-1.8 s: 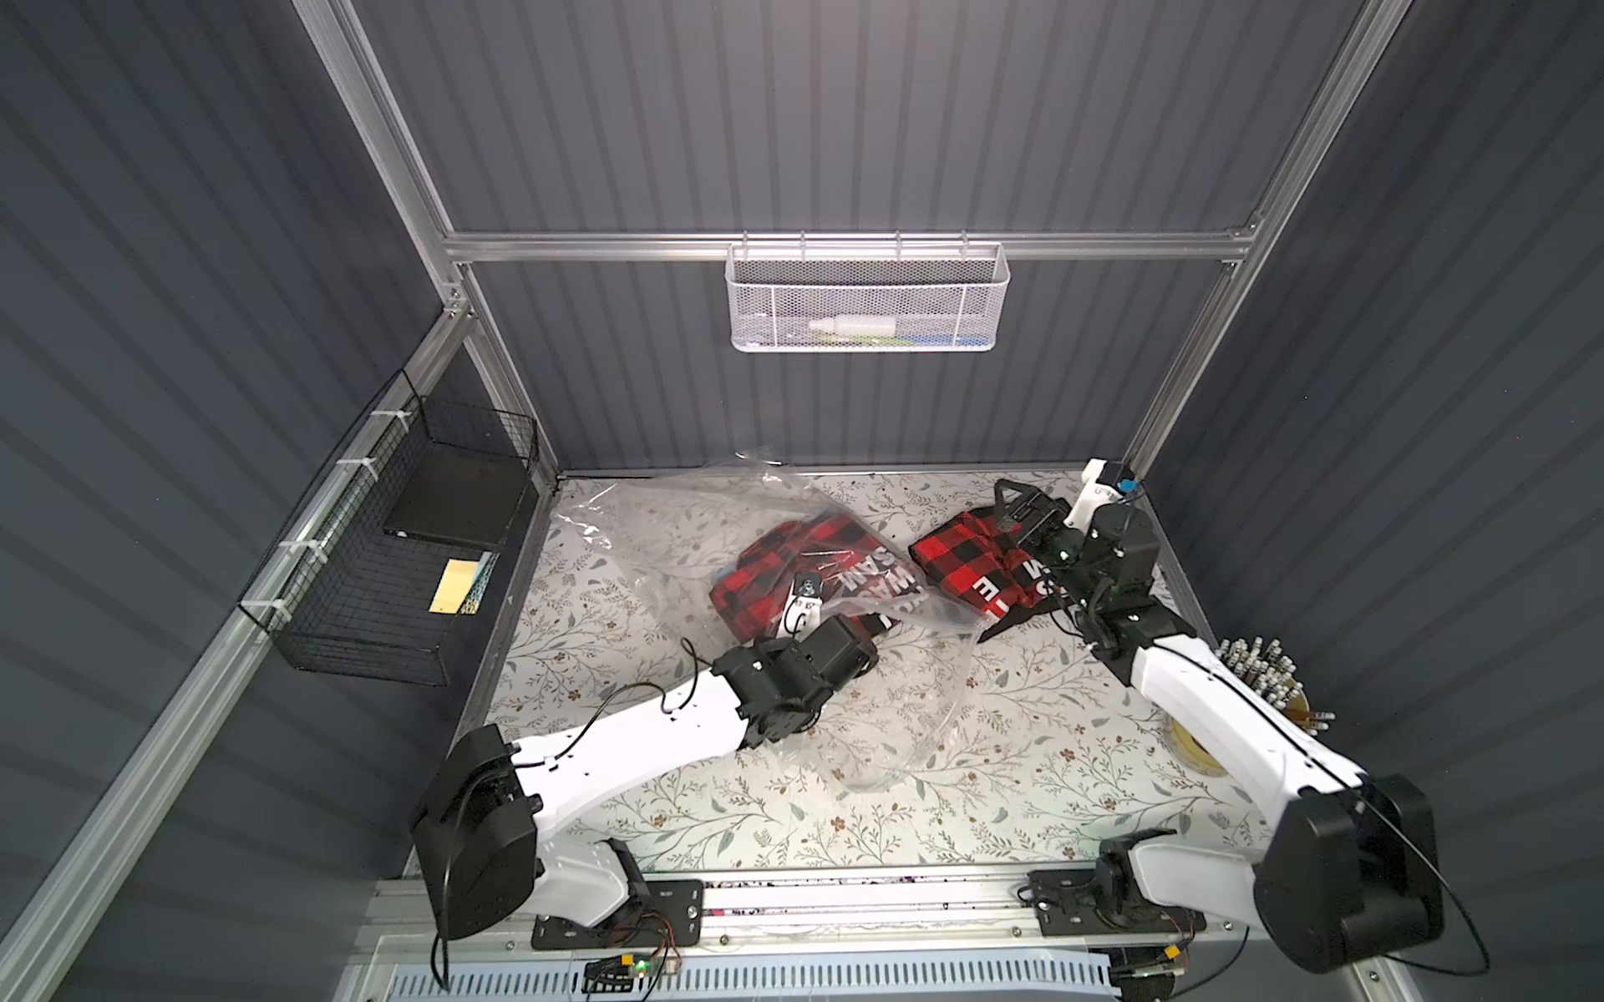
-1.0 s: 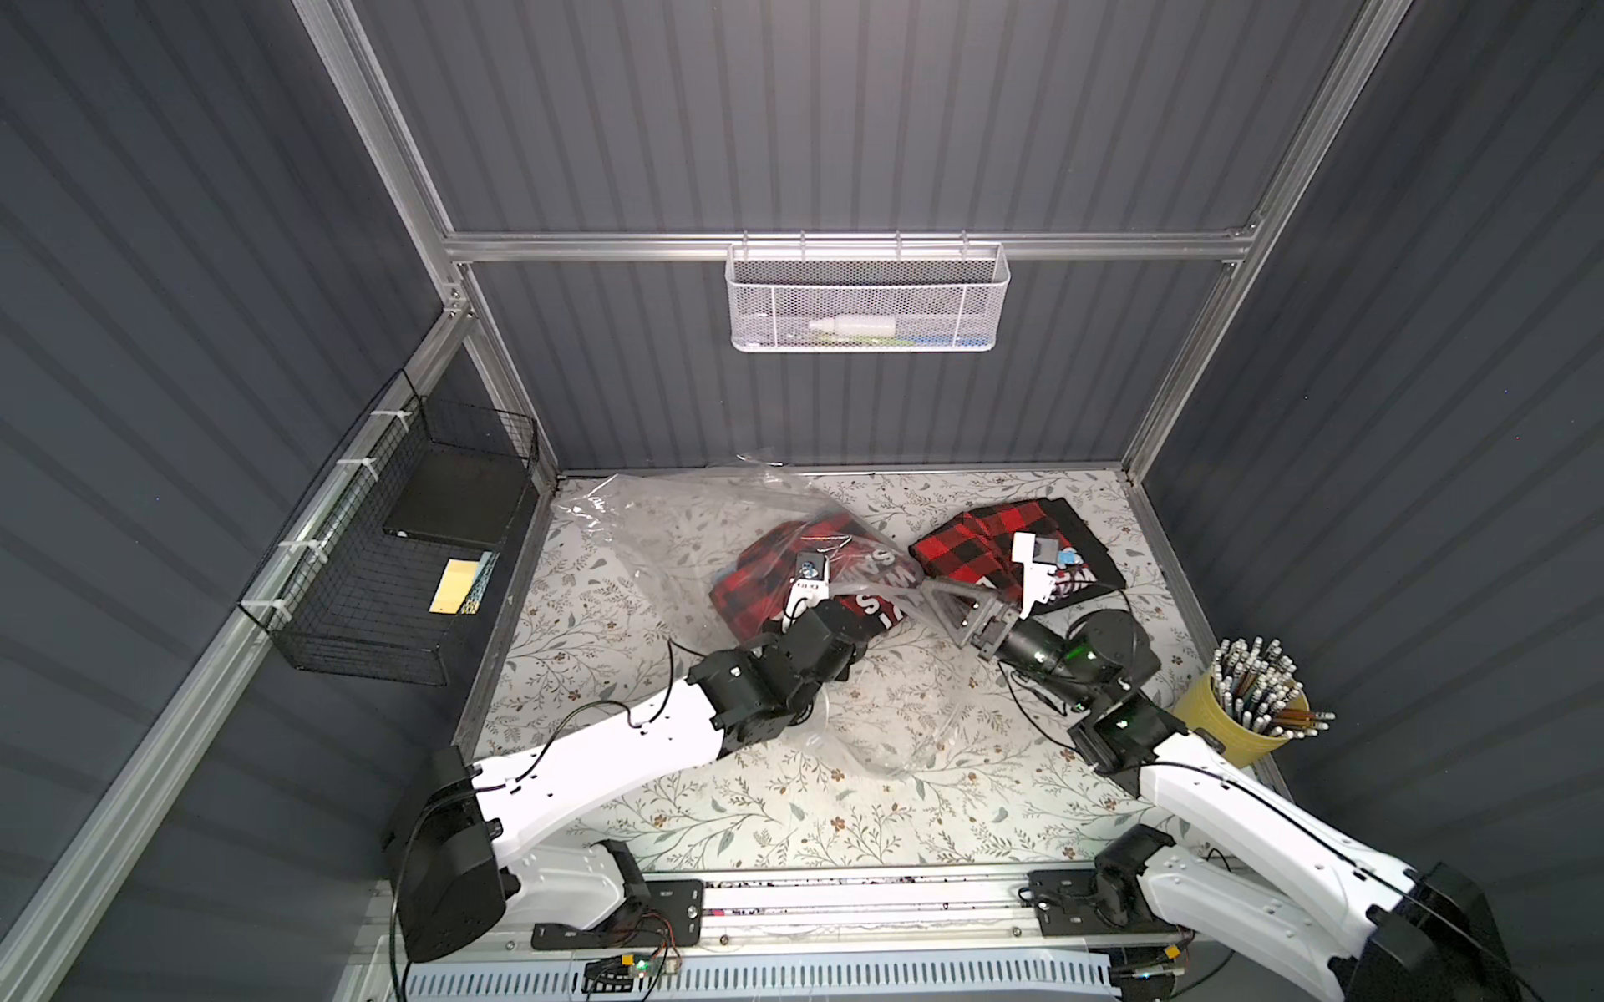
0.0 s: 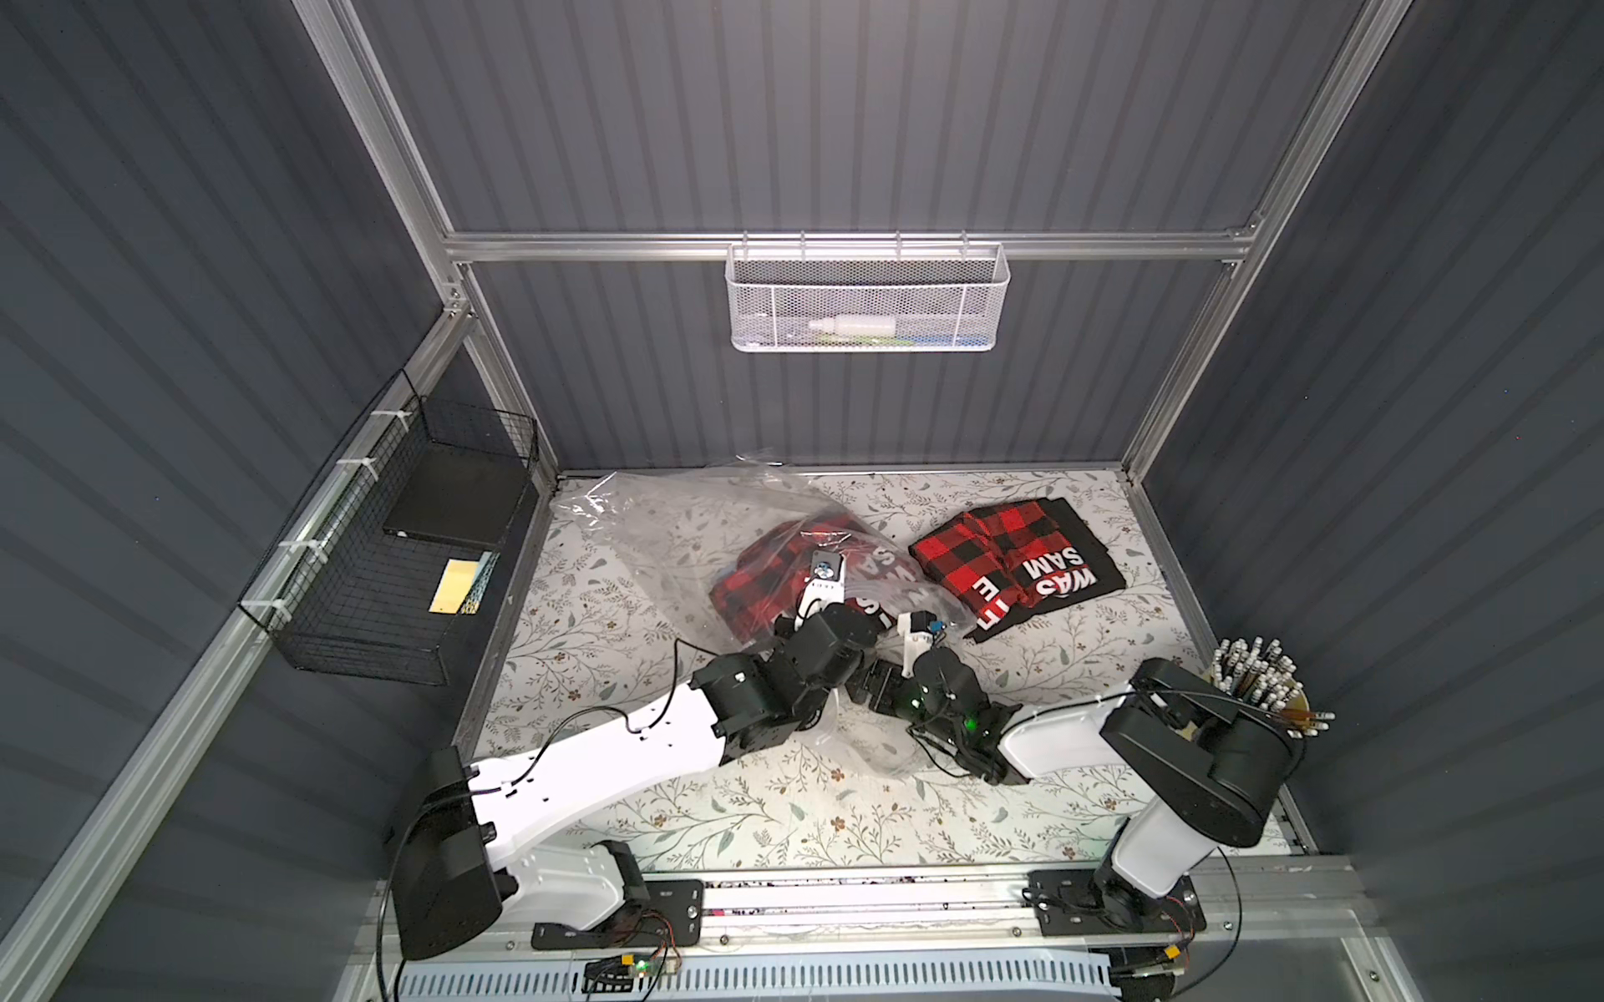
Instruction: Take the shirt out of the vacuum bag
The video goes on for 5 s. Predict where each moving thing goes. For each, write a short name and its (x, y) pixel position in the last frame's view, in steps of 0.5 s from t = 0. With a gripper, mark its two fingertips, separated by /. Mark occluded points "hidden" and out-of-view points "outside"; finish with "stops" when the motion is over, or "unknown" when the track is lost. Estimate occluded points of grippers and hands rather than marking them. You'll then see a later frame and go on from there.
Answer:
clear plastic vacuum bag: (772, 599) (762, 596) (752, 594) (743, 592) (739, 591) (741, 592) (745, 595) stops
red plaid shirt with white lettering: (807, 584) (798, 577) (789, 571) (777, 567) (772, 566) (778, 575) (799, 604) (841, 644) (874, 654) (907, 635) (956, 592)
robot's left gripper: (837, 611)/(838, 612) (834, 610)/(835, 610) (821, 618)/(822, 619) (812, 621)/(813, 622) (811, 623)/(812, 623) stops
robot's right gripper: (838, 665)/(870, 674) (835, 630)/(864, 643) (824, 602)/(848, 613) (816, 580)/(837, 589) (812, 586)/(819, 590) (821, 587)/(824, 588) (841, 616)/(844, 616) (869, 632)/(873, 633) (894, 628)/(896, 628) (931, 592)/(934, 592) (1012, 545)/(1016, 545)

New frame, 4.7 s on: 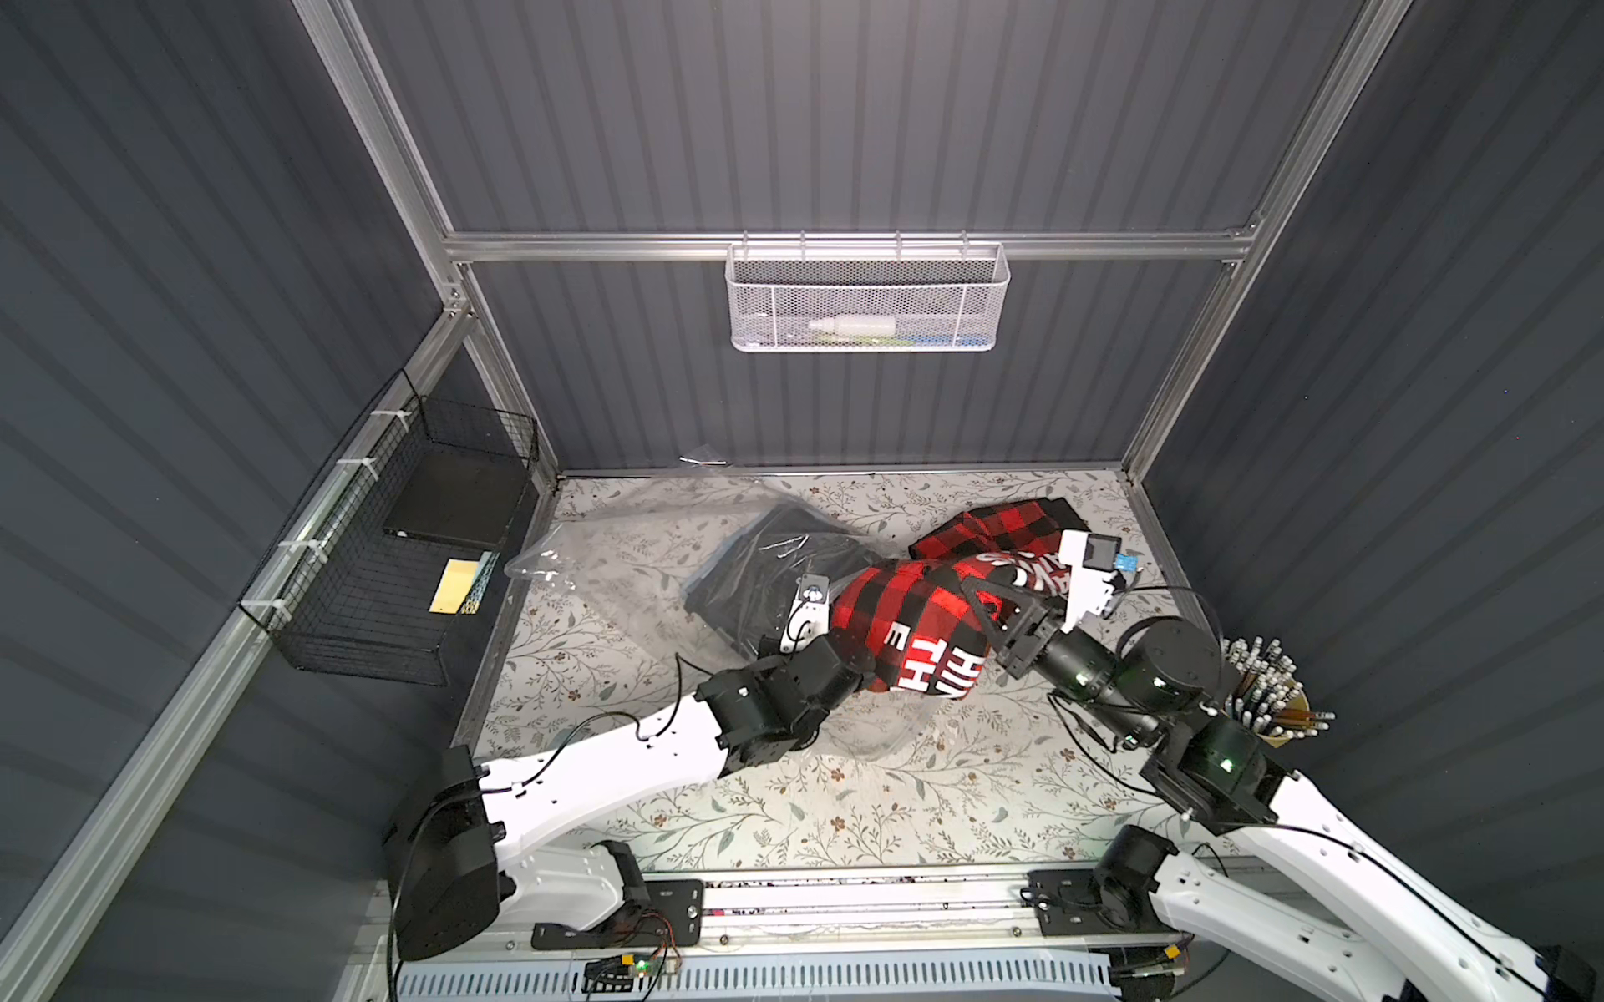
red plaid shirt with white lettering: (927, 621) (982, 567) (1036, 512) (1028, 494) (1013, 496) (991, 533) stops
robot's left gripper: (808, 629)/(809, 629) (802, 634)/(803, 634) (801, 635)/(802, 635) (801, 635)/(802, 635) (800, 636)/(801, 636) (797, 642)/(798, 642) (794, 645)/(795, 645) stops
robot's right gripper: (966, 580)/(968, 579) (1046, 516)/(1050, 516) (1092, 461)/(1095, 464) (1059, 437)/(1061, 440) (1036, 441)/(1039, 444) (1020, 486)/(1023, 488) (1016, 500)/(1039, 517) (977, 532)/(1013, 547) (980, 554)/(1020, 569) (973, 537)/(991, 542) (997, 521)/(1000, 523)

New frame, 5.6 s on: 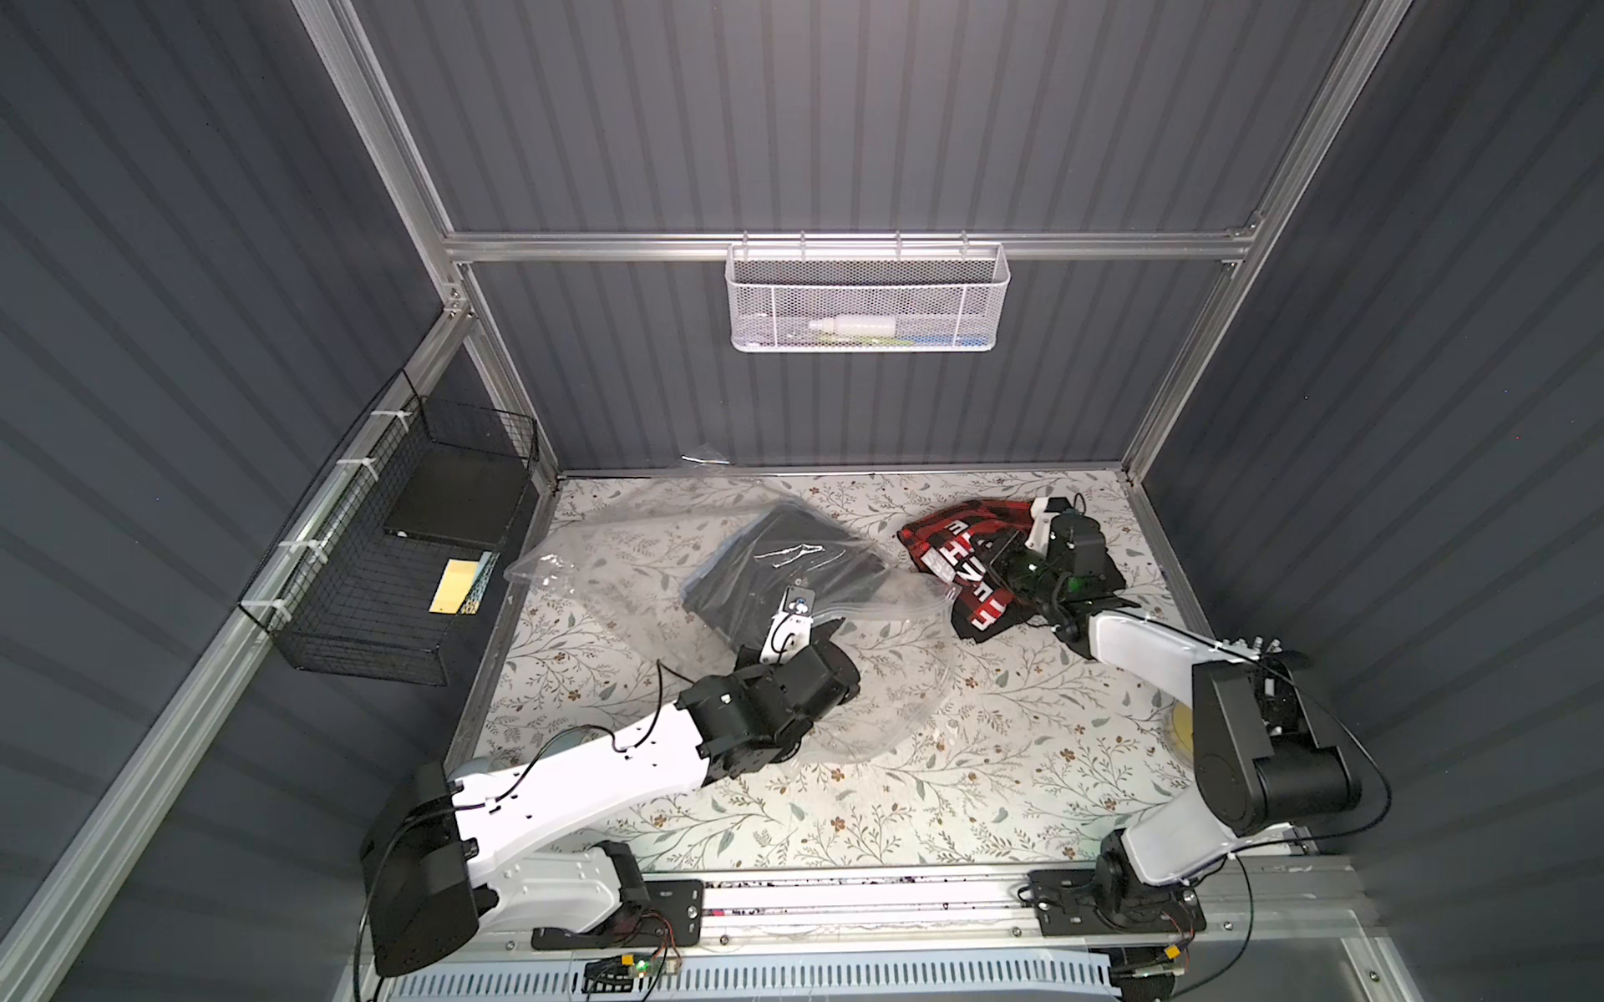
red plaid shirt with white lettering: (980, 549) (982, 559) (986, 562) (992, 564) (996, 564) (998, 564) (998, 564) (1001, 563) stops
robot's right gripper: (972, 539)/(974, 541) (972, 586)/(985, 600) (1017, 563)/(1040, 592) (1033, 578)/(1053, 609) (1043, 566)/(1062, 601) (1058, 559)/(1072, 596) (1059, 565)/(1068, 596) (1068, 572)/(1069, 575) (1085, 549)/(1088, 552) (1085, 554)/(1102, 572) (1068, 500)/(1098, 527)

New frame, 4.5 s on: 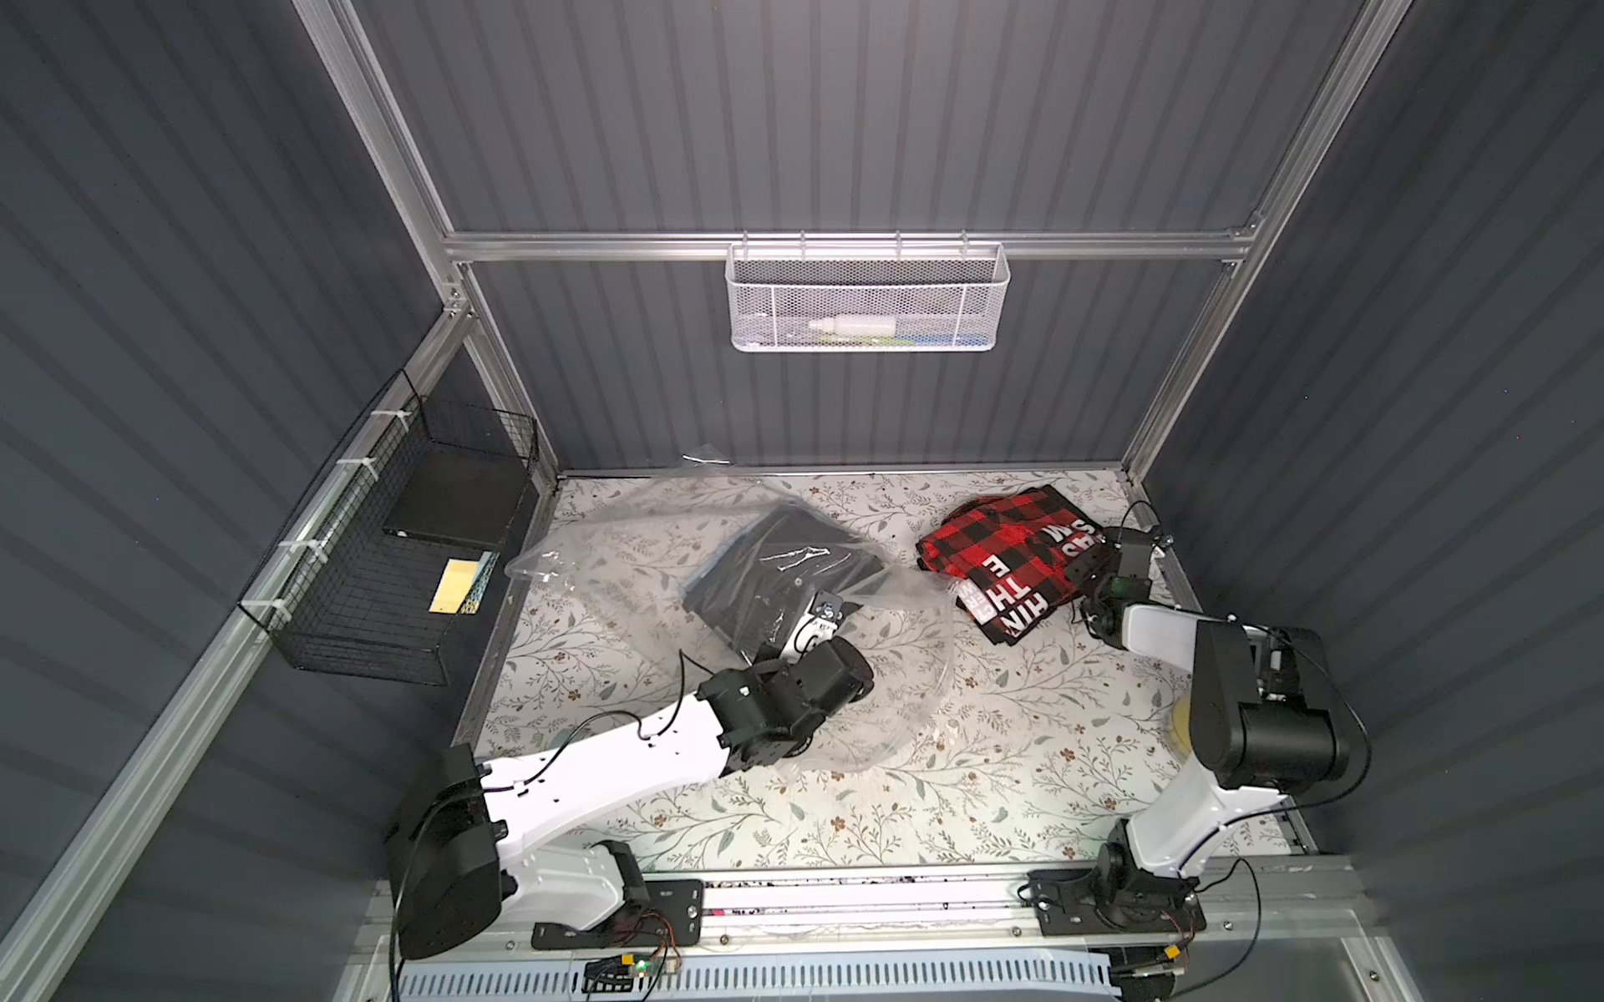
robot's left gripper: (798, 651)/(799, 651) (800, 652)/(800, 652) (799, 651)/(800, 651) (799, 652)/(800, 653) (805, 652)/(806, 652) (821, 637)/(822, 638) (829, 618)/(830, 618) stops
robot's right gripper: (1085, 554)/(1102, 572) (1068, 500)/(1098, 527) (1004, 512)/(1031, 536) (996, 513)/(1021, 538) (1027, 475)/(1056, 501) (949, 598)/(977, 612) (871, 650)/(898, 656) (842, 661)/(869, 668) (844, 685)/(874, 689) (800, 664)/(830, 665) (802, 638)/(828, 644)

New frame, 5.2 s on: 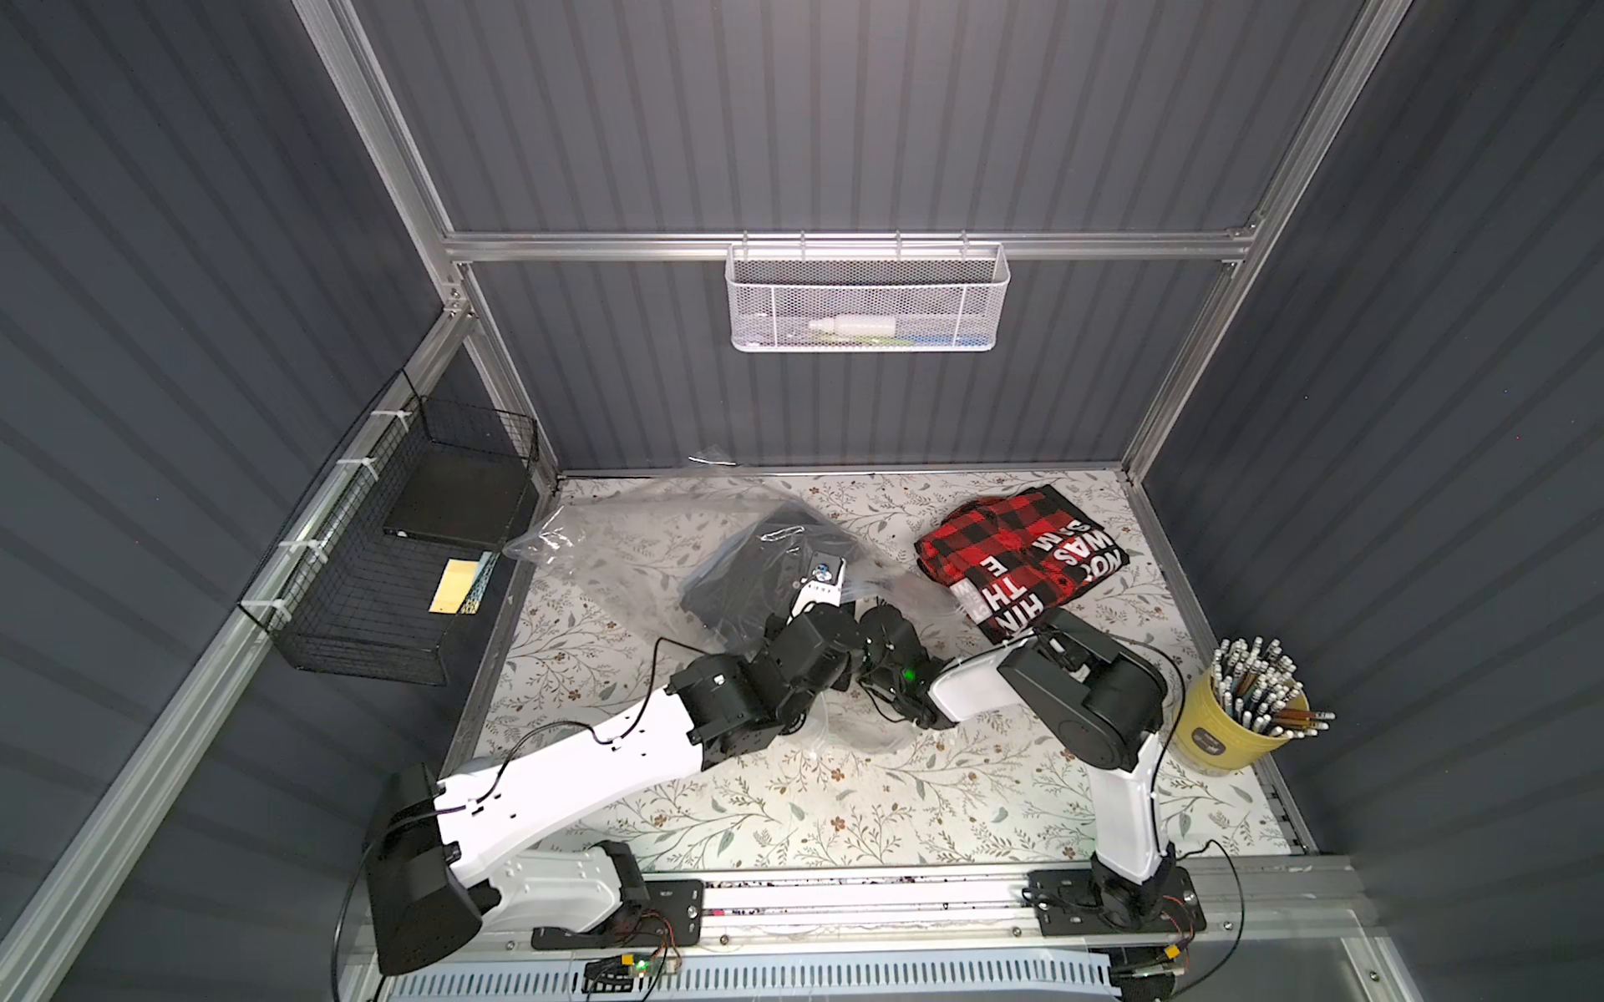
dark grey shirt: (782, 576) (774, 578) (776, 582) (794, 589) (805, 593) (805, 587) (821, 600) (855, 630) (888, 636) (933, 610) (1006, 538)
robot's left gripper: (832, 617)/(833, 617) (828, 621)/(829, 621) (824, 627)/(825, 627) (823, 629)/(825, 629) (823, 629)/(824, 629) (823, 629)/(824, 630) (822, 630)/(824, 630) (823, 630)/(824, 630) (815, 631)/(816, 631) (797, 635)/(798, 635) (786, 638)/(788, 638)
robot's right gripper: (798, 626)/(824, 633) (787, 608)/(808, 615) (801, 599)/(803, 600) (824, 626)/(826, 626) (829, 625)/(851, 631) (828, 594)/(834, 596) (834, 606)/(836, 606) (858, 614)/(860, 614) (894, 605)/(896, 605) (946, 574)/(948, 574) (1053, 478)/(1055, 479)

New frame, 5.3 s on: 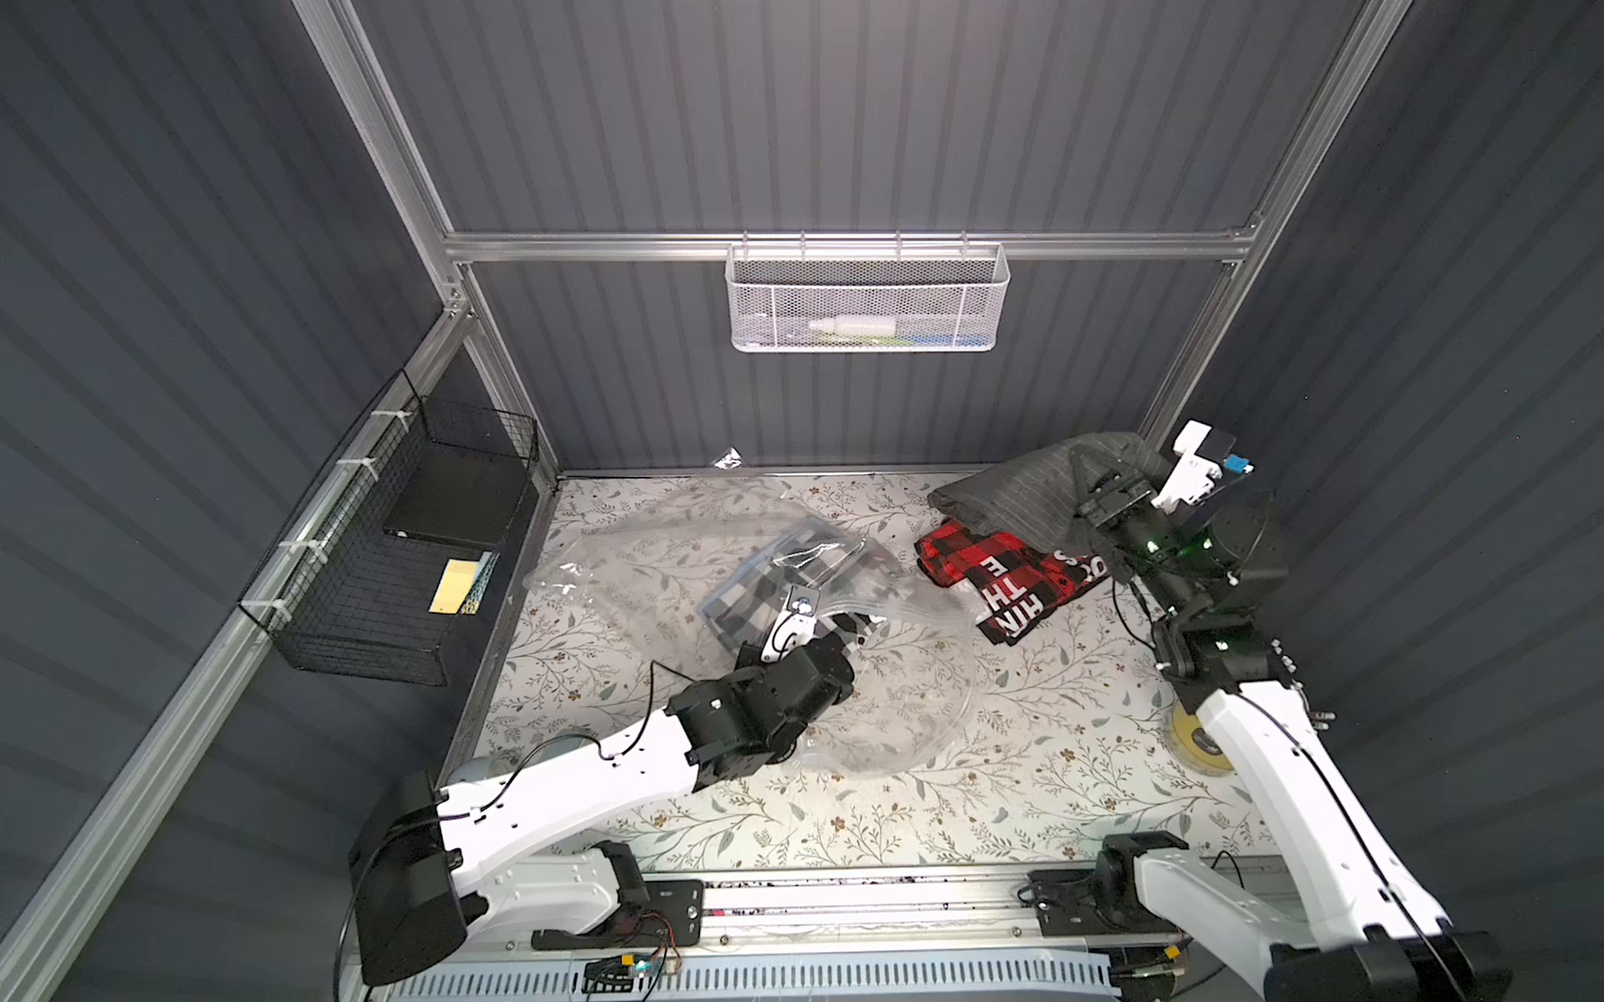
dark grey shirt: (1048, 493) (1048, 463) (1033, 489) (1017, 518) (1007, 531) (1004, 535) (998, 536) (990, 547) stops
robot's right gripper: (1076, 450)/(1078, 451) (1071, 424)/(1071, 425) (1070, 418)/(1070, 420) (1040, 473)/(1040, 475) (1016, 518)/(1018, 522) (995, 537)/(1009, 553) (985, 552)/(986, 553) (979, 562)/(980, 563) (970, 584)/(980, 598) (1010, 575)/(1031, 597) (1028, 523)/(1047, 548)

